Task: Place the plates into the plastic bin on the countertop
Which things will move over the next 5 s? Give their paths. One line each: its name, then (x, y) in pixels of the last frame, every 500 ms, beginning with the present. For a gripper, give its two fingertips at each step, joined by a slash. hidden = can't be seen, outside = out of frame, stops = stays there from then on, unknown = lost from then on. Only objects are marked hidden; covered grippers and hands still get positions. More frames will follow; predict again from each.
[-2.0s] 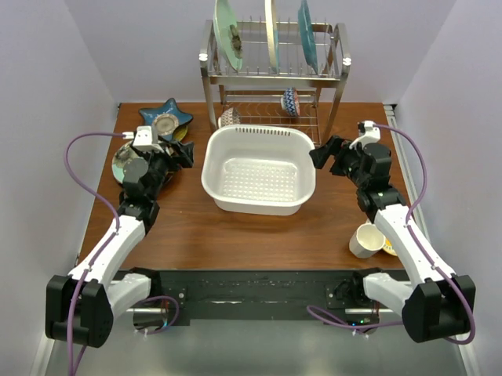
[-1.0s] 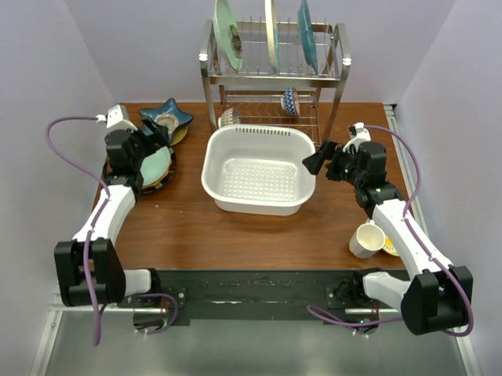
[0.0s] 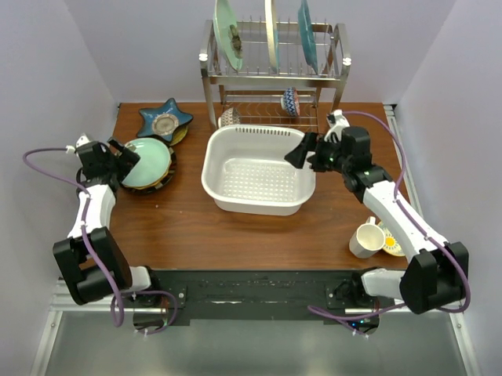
robot's left gripper: (120, 175)/(136, 155) (109, 179)/(124, 158) (112, 179)/(126, 160) (119, 172)/(127, 161) (122, 176)/(132, 164) (109, 170)/(121, 155) (112, 172)/(123, 158) (121, 166)/(125, 161) (129, 167)/(132, 163) (116, 160)/(128, 148) (119, 170)/(129, 159)
robot's right gripper: (286, 157)/(306, 159) (241, 164)/(261, 159) (211, 173)/(229, 166) (199, 176)/(216, 168) (183, 174)/(200, 167) (170, 166)/(186, 161) (165, 165)/(178, 163) (167, 161)/(183, 159) (169, 164)/(185, 163) (165, 165)/(181, 164) (165, 162)/(180, 161)

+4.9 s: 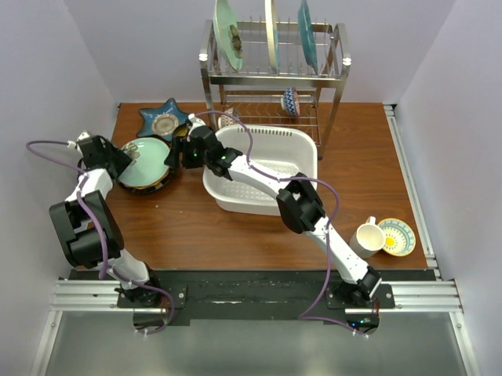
robot's left gripper: (118, 170)/(128, 158) (130, 165)/(137, 157) (136, 163)/(143, 157) (138, 162)/(145, 156) (135, 164)/(143, 157) (114, 157)/(114, 157) (114, 167)/(114, 167) (125, 160)/(125, 160) (132, 156)/(132, 156) (137, 154)/(137, 154) (140, 154)/(140, 154)
robot's right gripper: (165, 163)/(181, 162) (164, 163)/(178, 162) (165, 162)/(173, 162) (169, 161)/(170, 161) (168, 163)/(169, 163) (165, 165)/(172, 165) (164, 166)/(177, 166) (165, 164)/(178, 163) (168, 161)/(177, 161) (166, 160)/(172, 160) (169, 160)/(170, 160)

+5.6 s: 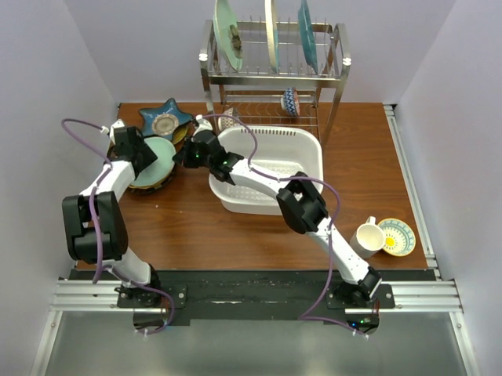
mint green flower plate: (150, 161) (155, 159) (159, 157) (159, 155) (157, 153) (160, 152) (161, 152) (161, 157) (163, 164) (160, 165) (148, 148)
robot's left gripper: (142, 164)/(152, 157) (134, 164)/(140, 159) (132, 173)/(135, 170) (132, 169)/(135, 166) (131, 169)/(134, 166) (128, 177)/(145, 162) (120, 168)/(140, 150) (119, 159)/(139, 142) (120, 153)/(141, 136) (119, 153)/(140, 136) (109, 143)/(132, 125)
robot's right gripper: (176, 158)/(176, 158) (185, 155)/(185, 155) (185, 155)/(185, 155) (175, 155)/(183, 156) (175, 158)/(176, 158) (179, 158)/(180, 158) (179, 158)/(180, 158) (181, 160)/(182, 160) (184, 166)/(185, 166) (182, 167)/(183, 167) (169, 150)/(170, 150)

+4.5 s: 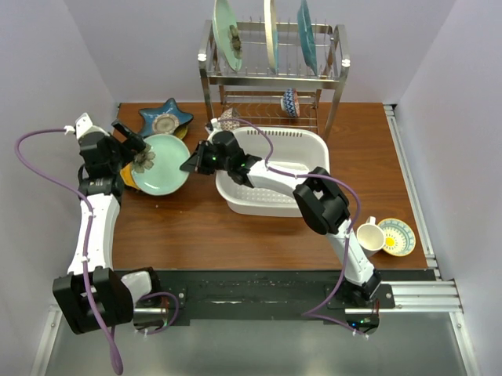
mint green flower plate: (160, 164) (147, 147) (154, 148) (180, 135) (215, 133) (231, 134) (250, 135) (257, 137) (258, 145) (259, 159) (260, 170)
robot's left gripper: (118, 153)/(140, 136) (109, 142)/(131, 125) (103, 131)/(127, 114) (110, 134)/(133, 118) (121, 145)/(143, 130) (126, 145)/(148, 130) (129, 146)/(150, 131) (132, 148)/(153, 133) (134, 150)/(155, 136) stops
robot's right gripper: (182, 167)/(182, 167) (169, 150)/(170, 151) (180, 149)/(181, 149) (202, 139)/(203, 139) (237, 138)/(238, 138) (254, 138)/(255, 138) (271, 140)/(272, 140) (278, 140)/(279, 140) (280, 147)/(280, 147) (279, 158)/(280, 158) (280, 171)/(281, 171)

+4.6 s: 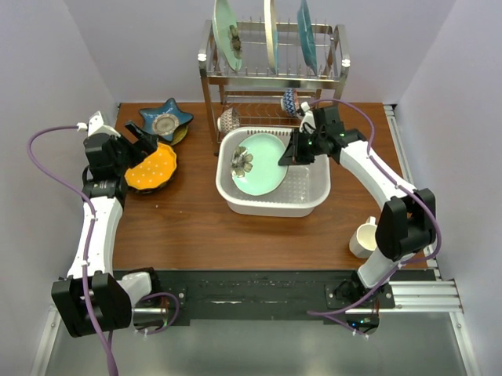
mint green flower plate: (260, 164) (260, 172) (259, 180) (260, 182) (262, 183) stops
robot's left gripper: (135, 150)/(155, 136) (136, 151)/(157, 137) (139, 151)/(159, 138) (139, 151)/(160, 137) (140, 150)/(161, 136) (141, 152)/(162, 138) (141, 159)/(161, 145) (132, 174)/(153, 157) (129, 181)/(149, 164) (129, 182)/(149, 166) (120, 170)/(143, 156)
robot's right gripper: (280, 163)/(281, 163) (280, 173)/(281, 173) (278, 180)/(279, 180) (274, 180)/(283, 181) (274, 184)/(289, 184) (274, 184)/(292, 183) (274, 171)/(293, 169) (264, 167)/(283, 163) (226, 168)/(244, 160) (197, 178)/(214, 169) (178, 176)/(194, 170)

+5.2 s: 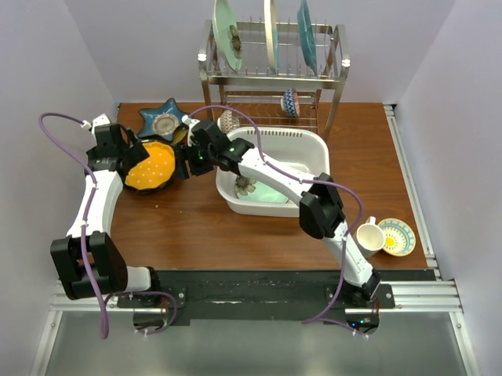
robot's right gripper: (175, 177)/(190, 172) (171, 179)/(183, 176) (170, 175)/(180, 174) (170, 171)/(180, 171) (169, 171)/(177, 171) (171, 169)/(174, 169) (173, 168)/(175, 168) (180, 167)/(182, 167) (174, 169)/(189, 168) (171, 175)/(183, 175) (172, 174)/(178, 174)

